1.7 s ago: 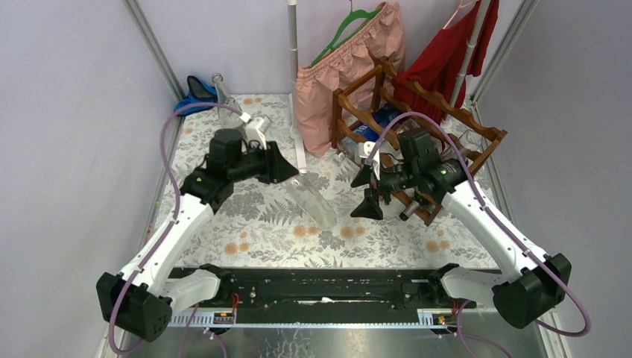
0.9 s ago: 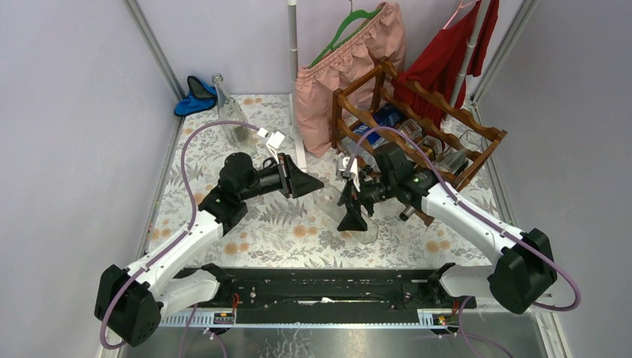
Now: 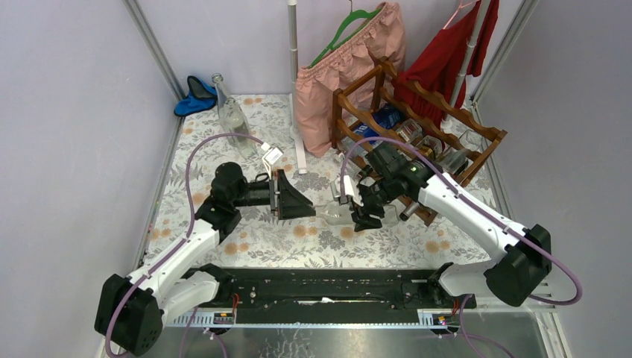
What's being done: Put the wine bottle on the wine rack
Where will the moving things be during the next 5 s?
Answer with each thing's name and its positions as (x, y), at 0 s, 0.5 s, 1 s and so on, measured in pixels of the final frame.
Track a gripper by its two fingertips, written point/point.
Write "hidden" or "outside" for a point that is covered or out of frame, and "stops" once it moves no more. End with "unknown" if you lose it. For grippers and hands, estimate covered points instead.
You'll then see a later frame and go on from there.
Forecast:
clear glass bottle: (355, 213) (355, 216) (354, 217) (354, 217) (354, 217) (353, 218) (352, 219) (350, 223) (346, 220) (351, 200) (362, 187)
robot's left gripper: (316, 204)/(319, 212) (310, 224)/(318, 228) (312, 227)/(318, 228) (316, 225)/(319, 226) (317, 227)/(319, 227) (317, 228)/(320, 229) (317, 230)/(319, 231) (314, 234)/(316, 234) (311, 235)/(312, 234) (323, 214)/(325, 213) (338, 207)/(340, 207)
robot's right gripper: (355, 231)/(350, 212) (354, 233)/(348, 215) (351, 231)/(346, 212) (351, 233)/(345, 215) (352, 233)/(347, 215) (353, 234)/(348, 216) (352, 234)/(347, 216) (351, 239)/(344, 211) (343, 209)/(338, 174) (357, 177)/(362, 138) (360, 178)/(367, 140)

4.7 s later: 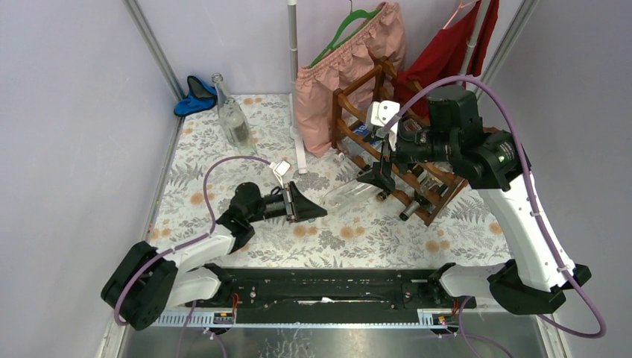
clear glass bottle: (354, 193) (367, 184) (380, 175) (393, 167) hidden hidden hidden hidden hidden hidden hidden
robot's left gripper: (328, 213)/(330, 212) (342, 205)/(345, 204) (357, 196)/(360, 195) (375, 182)/(378, 181) (387, 171)/(390, 170) (393, 165)/(397, 165) (399, 163)/(403, 162) (402, 163)/(407, 162) stops

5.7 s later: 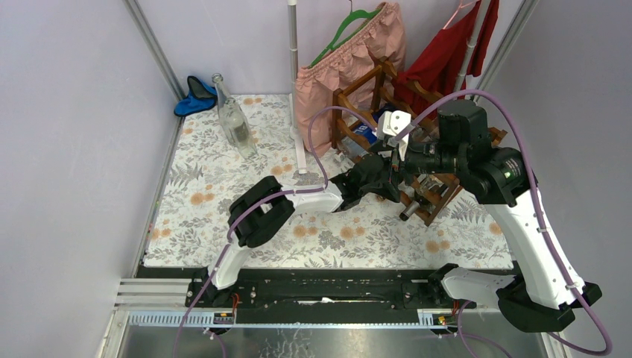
robot's left gripper: (399, 159)/(408, 163) (397, 157)/(410, 162) (391, 152)/(409, 159) (368, 163)/(386, 170) (321, 163)/(346, 174) (250, 133)/(278, 133) (222, 114)/(250, 105) (215, 113)/(241, 105) (219, 108)/(241, 101) (224, 106)/(235, 102) (229, 112)/(239, 110)
robot's right gripper: (362, 187)/(369, 150) (362, 187)/(369, 150) (362, 187)/(369, 150) (362, 189)/(368, 152) (363, 194)/(369, 158) (358, 202)/(364, 170) (355, 221)/(358, 192) (355, 227)/(357, 199) stops

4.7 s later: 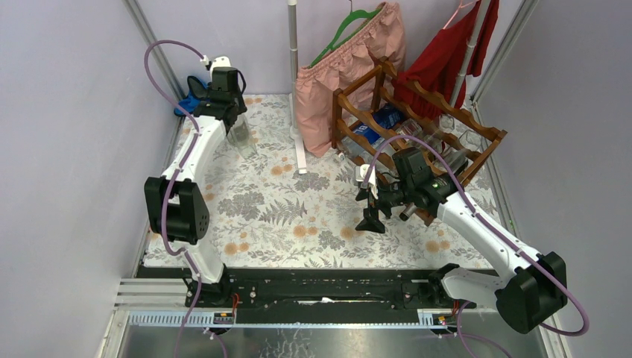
clear glass bottle: (238, 133) (244, 147) (294, 191) (324, 209) (341, 210) (343, 209) (343, 212) (343, 214) (343, 217) stops
robot's left gripper: (225, 105)/(235, 103) (228, 120)/(238, 119) (283, 162)/(291, 165) (317, 180)/(324, 186) (323, 176)/(330, 179) (322, 173)/(329, 174) (309, 172)/(327, 178) (293, 199)/(307, 200) (306, 225)/(314, 223) (309, 228)/(316, 225) (310, 231)/(316, 228)
robot's right gripper: (356, 228)/(356, 200) (356, 229)/(356, 201) (352, 228)/(351, 200) (337, 215)/(338, 187) (332, 219)/(334, 193) (328, 215)/(331, 199) (335, 224)/(335, 207) (338, 233)/(331, 212) stops

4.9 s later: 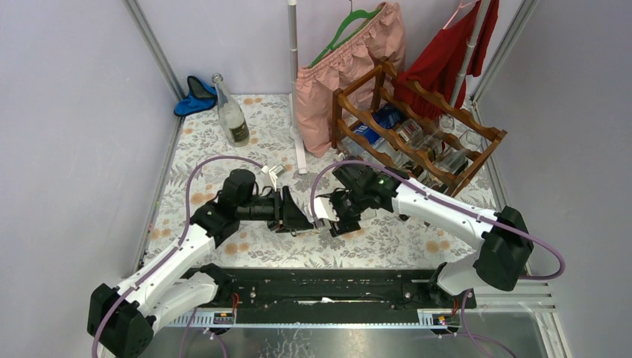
robot's left gripper: (310, 230)/(316, 228) (311, 235)/(316, 233) (310, 238)/(318, 236) (311, 238)/(316, 236) (310, 239)/(316, 237) (311, 239)/(316, 237) (308, 244)/(312, 242) (308, 238)/(310, 235) (310, 237)/(312, 234) (309, 240)/(313, 235) (310, 243)/(313, 238)
robot's right gripper: (337, 232)/(328, 213) (340, 234)/(331, 215) (339, 234)/(330, 215) (339, 234)/(330, 215) (339, 234)/(331, 215) (339, 237)/(331, 215) (328, 235)/(318, 204) (332, 236)/(322, 205) (333, 235)/(325, 212) (333, 235)/(326, 216) (333, 238)/(324, 220)

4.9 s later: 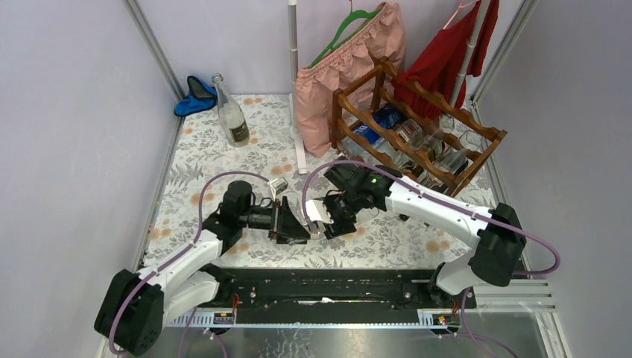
clear glass bottle: (342, 222) (341, 223) (341, 224) (341, 225) (341, 225) (341, 223) (341, 205) (346, 189) (352, 174) (359, 160) (367, 152)
robot's left gripper: (309, 242)/(313, 237) (310, 244)/(313, 240) (310, 244)/(313, 240) (310, 245)/(313, 241) (311, 244)/(313, 240) (311, 243)/(313, 240) (311, 231)/(313, 228) (323, 199)/(325, 197) (330, 190)/(331, 187) (336, 180)/(338, 177) (344, 172)/(346, 169)
robot's right gripper: (333, 236)/(324, 218) (332, 240)/(323, 222) (332, 240)/(323, 222) (333, 241)/(324, 223) (332, 242)/(322, 217) (328, 239)/(318, 208) (347, 204)/(342, 165) (359, 201)/(357, 162) stops

